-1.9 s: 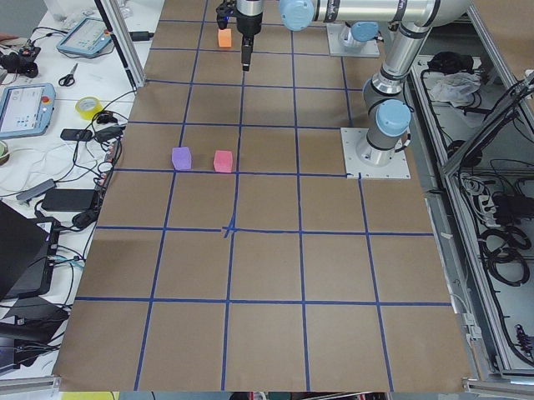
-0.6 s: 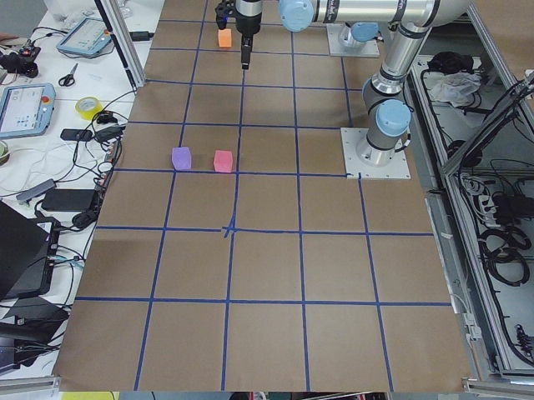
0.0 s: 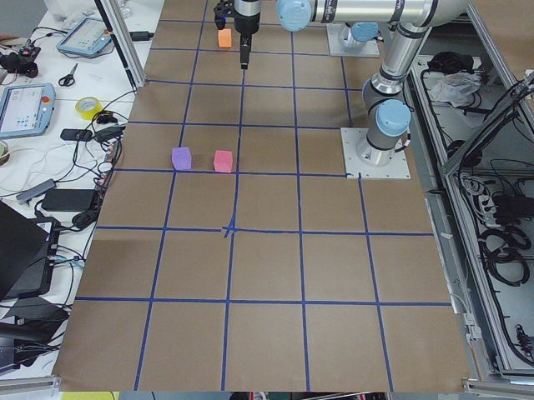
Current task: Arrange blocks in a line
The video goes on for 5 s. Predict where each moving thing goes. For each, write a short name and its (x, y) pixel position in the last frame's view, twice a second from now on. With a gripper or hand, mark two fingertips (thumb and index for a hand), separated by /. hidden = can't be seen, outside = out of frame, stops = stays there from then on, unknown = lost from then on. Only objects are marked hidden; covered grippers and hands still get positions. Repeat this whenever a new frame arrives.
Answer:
orange block: (224, 38) (224, 38) (224, 38) (224, 38) (224, 38) (224, 38) (224, 38) (224, 38) (222, 39) (219, 42) (216, 56)
robot's left gripper: (244, 69)/(245, 51) (244, 69)/(245, 52) (239, 71)/(241, 53) (241, 76)/(242, 58) (243, 79)/(244, 61) (243, 80)/(244, 62) (243, 80)/(244, 62) (242, 79)/(243, 61) (241, 80)/(242, 62) (241, 80)/(242, 63) (242, 75)/(243, 59)
robot's right gripper: outside outside (221, 21)/(221, 10) (222, 34)/(221, 24) (224, 39)/(223, 28) (224, 42)/(224, 32) (224, 44)/(224, 34) (223, 44)/(224, 37) (222, 42)/(223, 36) (218, 45)/(219, 39) (215, 60)/(217, 53)

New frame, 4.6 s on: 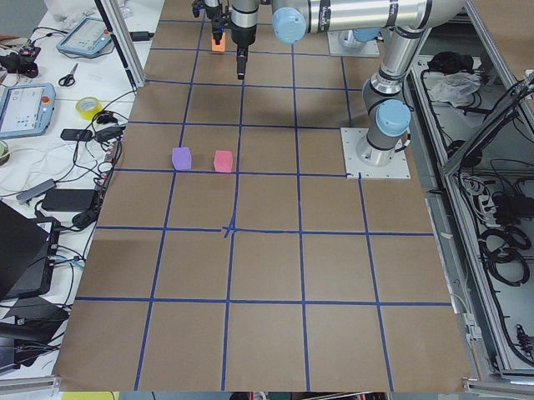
orange block: (219, 42) (216, 59) (213, 75) (213, 84) (215, 86) stops
robot's left gripper: (241, 80)/(242, 63) (242, 75)/(243, 58) (245, 70)/(246, 54) (247, 71)/(248, 56) (247, 72)/(248, 57) (246, 72)/(247, 57) (246, 73)/(247, 57) (235, 70)/(235, 54) (226, 70)/(225, 54) (220, 79)/(216, 63) (216, 83)/(213, 67)
robot's right gripper: (217, 46)/(218, 40) (215, 63)/(217, 56) (211, 82)/(213, 74) (211, 89)/(213, 82) (214, 92)/(216, 85) (214, 92)/(217, 80) (216, 67)/(220, 55) (224, 29)/(228, 18) (242, 3)/outside outside outside

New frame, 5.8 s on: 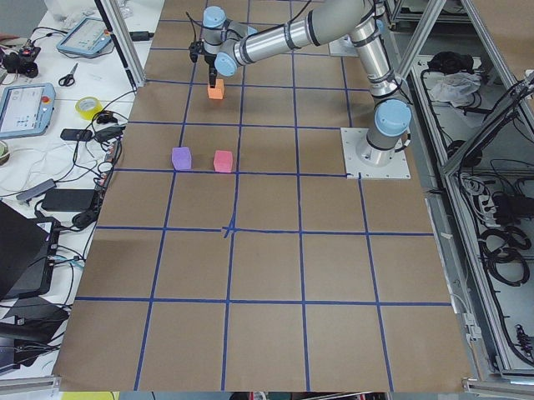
orange block: (216, 88) (216, 88) (216, 86) (216, 87) (211, 98) (206, 109) (207, 129) (206, 139) (202, 144) (201, 150) (202, 155)
human hand: outside outside outside (21, 40)/(35, 32) (34, 28)/(47, 22) (47, 16)/(60, 12) (44, 14)/(56, 10) outside outside outside outside
robot's left gripper: (212, 89)/(213, 74) (212, 93)/(213, 80) (213, 94)/(214, 83) (215, 87)/(215, 80) (210, 94)/(210, 86) (203, 113)/(204, 104) (203, 134)/(205, 125) (202, 143)/(204, 134) (196, 149)/(198, 140) (196, 154)/(198, 145) (198, 160)/(200, 151)

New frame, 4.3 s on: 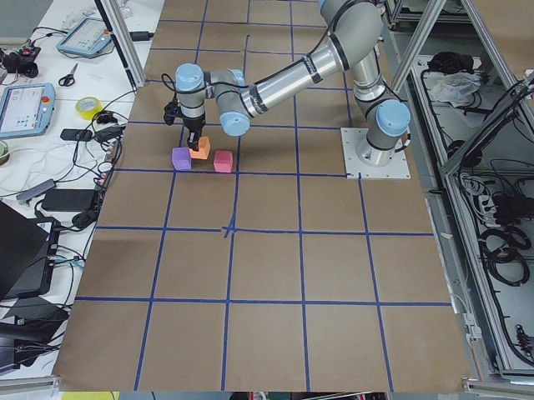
orange block: (200, 148) (202, 153) (203, 157) stops
robot's left gripper: (196, 151)/(198, 142) (197, 159)/(199, 150) (202, 161)/(203, 151) (204, 162)/(205, 152) (202, 165)/(205, 146) (201, 150)/(205, 132) (215, 106)/(221, 89) (235, 70)/(239, 54) (241, 62)/(245, 47) stops

